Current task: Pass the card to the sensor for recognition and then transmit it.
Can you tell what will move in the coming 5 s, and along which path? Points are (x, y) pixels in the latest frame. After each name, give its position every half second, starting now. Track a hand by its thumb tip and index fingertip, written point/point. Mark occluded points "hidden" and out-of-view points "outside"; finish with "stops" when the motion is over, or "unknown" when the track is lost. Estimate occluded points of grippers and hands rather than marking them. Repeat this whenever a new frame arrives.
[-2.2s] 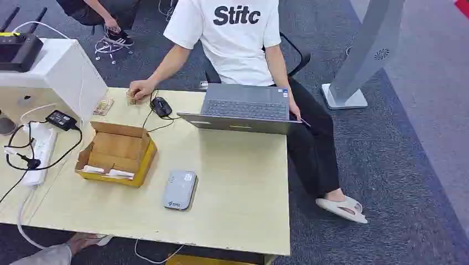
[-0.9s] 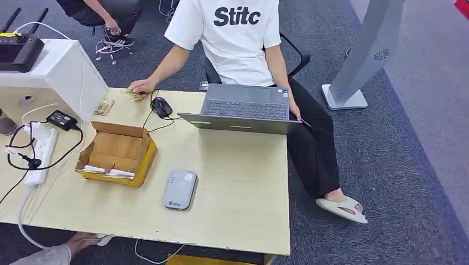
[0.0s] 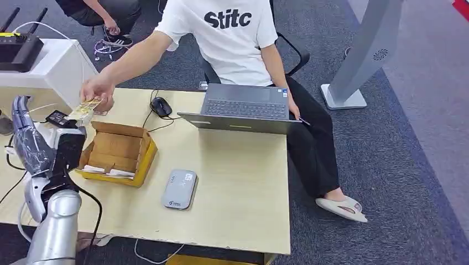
gold patterned card: (84, 111) (90, 121) (88, 122) (111, 129) (147, 140) (180, 161) (176, 172) (174, 173) (158, 150) (140, 123) (132, 102)
robot hand: (70, 122)/(27, 97) (72, 129)/(44, 107) (80, 129)/(69, 123) (100, 135)/(94, 128) (136, 143)/(132, 135) (171, 163)/(171, 154) (170, 173)/(170, 165) (168, 175)/(168, 166) (151, 153)/(151, 144) (133, 128)/(133, 118) (125, 119)/(122, 103)
human hand on the left: (88, 100)/(82, 102) (95, 111)/(93, 116) (120, 95)/(125, 104) (183, 73)/(190, 77) (230, 78)/(237, 77) (232, 78)/(238, 78) (233, 78)/(239, 79) (233, 78)/(239, 79) (185, 97)/(182, 97) (135, 113)/(124, 112) (130, 99)/(122, 99)

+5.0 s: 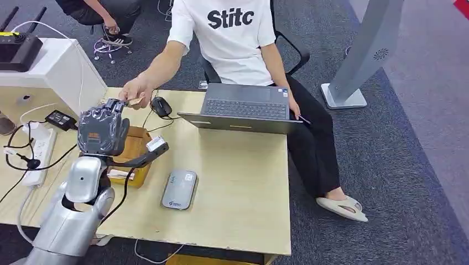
gold patterned card: (132, 102) (100, 94) (102, 101) (103, 106) stops
robot hand: (125, 119)/(122, 103) (118, 147)/(118, 100) (105, 174)/(107, 128) (91, 198)/(94, 153) (75, 208)/(77, 162) (81, 201)/(80, 157) (89, 193)/(85, 150) (96, 190)/(91, 149) (105, 190)/(100, 150) (119, 189)/(114, 148) (119, 187)/(115, 147)
human hand on the left: (130, 99)/(122, 99) (100, 87)/(92, 92) (104, 96)/(94, 100) (136, 99)/(129, 103) (254, 81)/(259, 91) (254, 81)/(260, 90) (253, 81)/(259, 90) (250, 82)/(255, 92) (251, 82)/(256, 92) (251, 82)/(256, 92) (183, 108)/(174, 115)

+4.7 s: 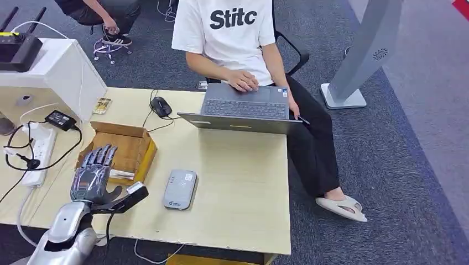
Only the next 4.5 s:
white-edged patterned card: hidden hidden hidden hidden (116, 176) (91, 150) (74, 125) (94, 104) (102, 101) (102, 105)
robot hand: (119, 187)/(116, 147) (118, 186)/(115, 146) (118, 184)/(114, 149) (117, 182)/(115, 159) (116, 179)/(115, 169) (95, 159)/(94, 148) (76, 139)/(72, 123) (65, 127)/(46, 87) (36, 169)/(14, 143) outside
human hand on the left: (252, 81)/(257, 89) (136, 127)/(118, 133) (136, 129)/(116, 135) (135, 129)/(116, 135) (134, 129)/(116, 135) (104, 128)/(87, 129) (83, 121)/(69, 120) (99, 95)/(91, 97) (168, 76)/(166, 81) (234, 76)/(237, 84)

